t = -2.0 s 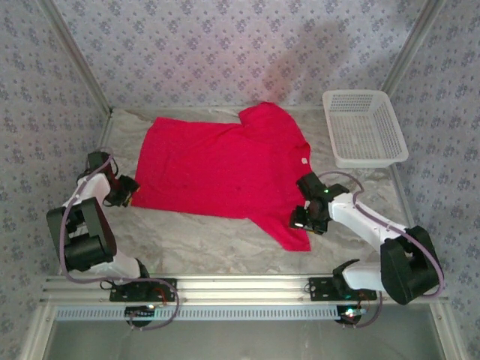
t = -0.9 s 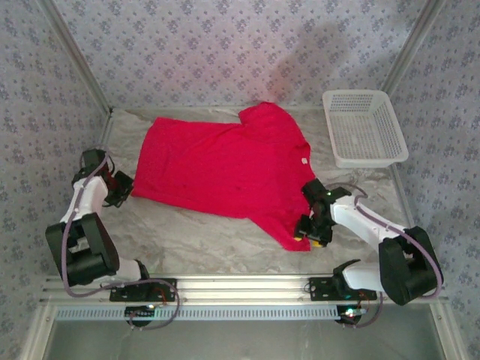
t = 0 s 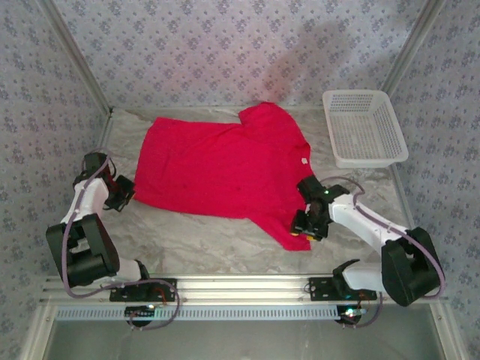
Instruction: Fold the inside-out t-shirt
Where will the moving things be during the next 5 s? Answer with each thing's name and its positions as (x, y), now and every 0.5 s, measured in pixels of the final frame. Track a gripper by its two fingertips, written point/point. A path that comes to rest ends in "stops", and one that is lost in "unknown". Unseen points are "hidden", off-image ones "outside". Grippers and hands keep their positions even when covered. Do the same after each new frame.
robot's left gripper: (131, 196)/(131, 196) (131, 196)/(131, 196) (127, 188)/(127, 188) (134, 213)/(134, 213) (158, 150)/(158, 150) (168, 131)/(168, 131) (146, 135)/(146, 135) (126, 178)/(128, 175) (131, 213)/(135, 207) (135, 209)/(136, 208) (128, 212)/(134, 204)
robot's right gripper: (295, 233)/(308, 237) (302, 247)/(312, 251) (307, 217)/(308, 217) (310, 238)/(310, 238) (285, 183)/(300, 190) (263, 136)/(272, 142) (272, 133)/(281, 141) (282, 180)/(296, 185) (297, 222)/(313, 226) (300, 231)/(317, 236) (298, 239)/(315, 244)

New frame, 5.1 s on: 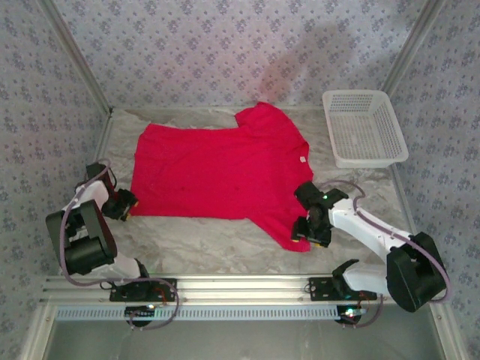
red t-shirt: (229, 175) (226, 168) (222, 160) (213, 148) (208, 152) (216, 179) (228, 200) stops
robot's left gripper: (130, 214)/(135, 206) (134, 209)/(134, 209) (120, 185)/(120, 185) (87, 119)/(87, 119) (33, 70)/(33, 70) (96, 99)/(96, 99) (148, 147)/(148, 147) (141, 141)/(148, 133) (156, 172)/(163, 165) stops
robot's right gripper: (297, 240)/(315, 244) (295, 241)/(307, 244) (296, 212)/(296, 212) (304, 135)/(305, 135) (383, 102)/(383, 102) (332, 81)/(332, 81) (292, 130)/(293, 130) (285, 124)/(296, 129) (270, 145)/(279, 149) (272, 150)/(274, 151) (269, 127)/(269, 128)

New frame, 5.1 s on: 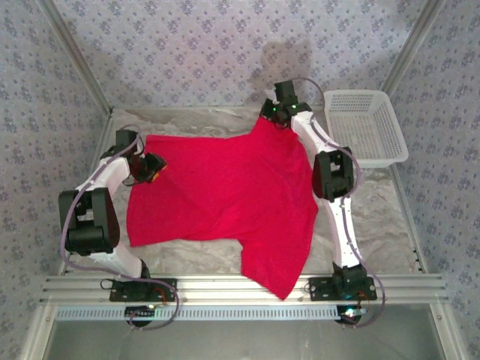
red t-shirt: (229, 198) (229, 198) (229, 198) (229, 198) (230, 198) (230, 197) (231, 189) (232, 175) (233, 162) stops
robot's left gripper: (158, 174)/(164, 167) (163, 176)/(169, 170) (166, 177)/(172, 171) (166, 177)/(173, 170) (167, 177)/(173, 170) (166, 178)/(173, 171) (164, 171)/(171, 164) (163, 151)/(169, 144) (153, 143)/(160, 137) (137, 201)/(142, 195) (138, 188)/(142, 182)
robot's right gripper: (264, 113)/(265, 114) (260, 130)/(271, 135) (264, 135)/(276, 138) (273, 139)/(285, 142) (280, 127)/(281, 128) (302, 102)/(311, 114) (270, 151)/(284, 160) (272, 133)/(285, 142) (275, 130)/(294, 140) (269, 172)/(291, 176) (263, 191)/(284, 191)

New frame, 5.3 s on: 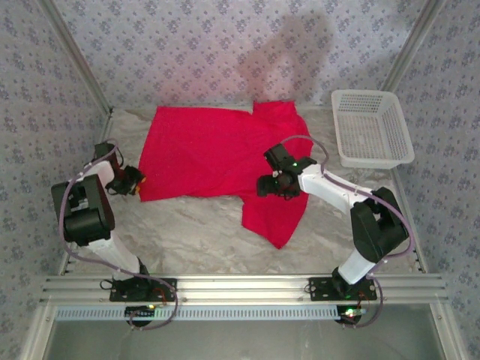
robot's left gripper: (139, 187)/(143, 181) (143, 180)/(143, 180) (139, 168)/(139, 168) (136, 162)/(136, 162) (133, 154)/(133, 154) (144, 165)/(147, 160) (134, 182)/(138, 176) (140, 183)/(143, 180) (141, 181)/(144, 176) (142, 180)/(142, 180) (135, 165)/(135, 165)
robot's right gripper: (263, 191)/(284, 191) (264, 199)/(283, 198) (271, 241)/(291, 240) (288, 240)/(289, 240) (305, 233)/(306, 233) (297, 226)/(298, 226) (294, 224)/(295, 224) (294, 224)/(294, 224) (293, 224)/(293, 224) (293, 224)/(293, 225) (291, 219)/(291, 219)

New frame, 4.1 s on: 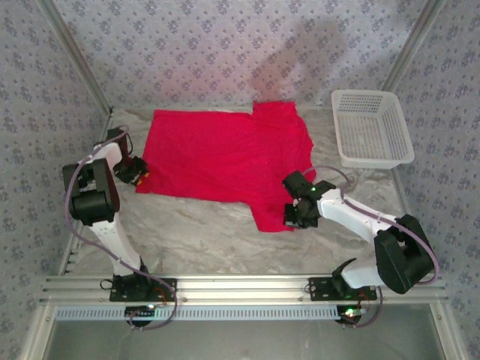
red t-shirt: (235, 159) (234, 159) (232, 159) (230, 162) (228, 164) (227, 165) (227, 165) (228, 164) (231, 150) (231, 157) (229, 176)
robot's left gripper: (141, 181)/(145, 177) (141, 178)/(141, 178) (133, 164)/(133, 164) (139, 192)/(143, 188) (138, 194)/(145, 188) (136, 189)/(143, 182) (138, 189)/(142, 186) (138, 183)/(138, 183) (125, 144)/(125, 144) (118, 177)/(118, 177) (130, 207)/(130, 207)
robot's right gripper: (293, 224)/(293, 224) (293, 224)/(293, 224) (290, 218)/(291, 218) (291, 216)/(292, 217) (291, 215)/(292, 215) (291, 215)/(291, 215) (291, 216)/(291, 216) (291, 216)/(291, 216) (305, 171)/(305, 172) (318, 201)/(319, 202) (310, 215)/(311, 216)

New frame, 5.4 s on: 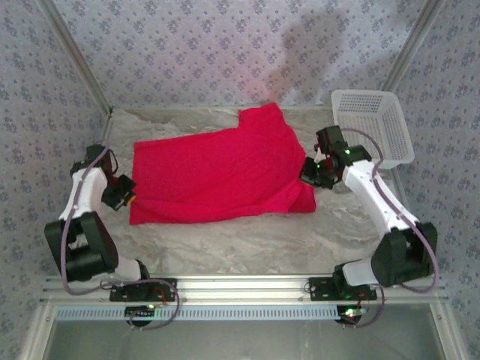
robot's left gripper: (131, 200)/(131, 200) (128, 190)/(128, 190) (122, 192)/(130, 185) (147, 195)/(154, 189) (149, 197)/(155, 191) (149, 197)/(155, 191) (150, 197)/(156, 191) (146, 205)/(150, 198) (138, 204)/(144, 198) (144, 184)/(151, 179) (143, 186)/(150, 181)
robot's right gripper: (303, 180)/(304, 180) (296, 157)/(297, 158) (287, 143)/(295, 146) (273, 176)/(282, 178) (272, 175)/(275, 176) (263, 150)/(263, 150) (259, 157)/(271, 160) (279, 184)/(289, 189) (287, 206)/(297, 209) (258, 168)/(270, 170) (257, 165)/(258, 166)

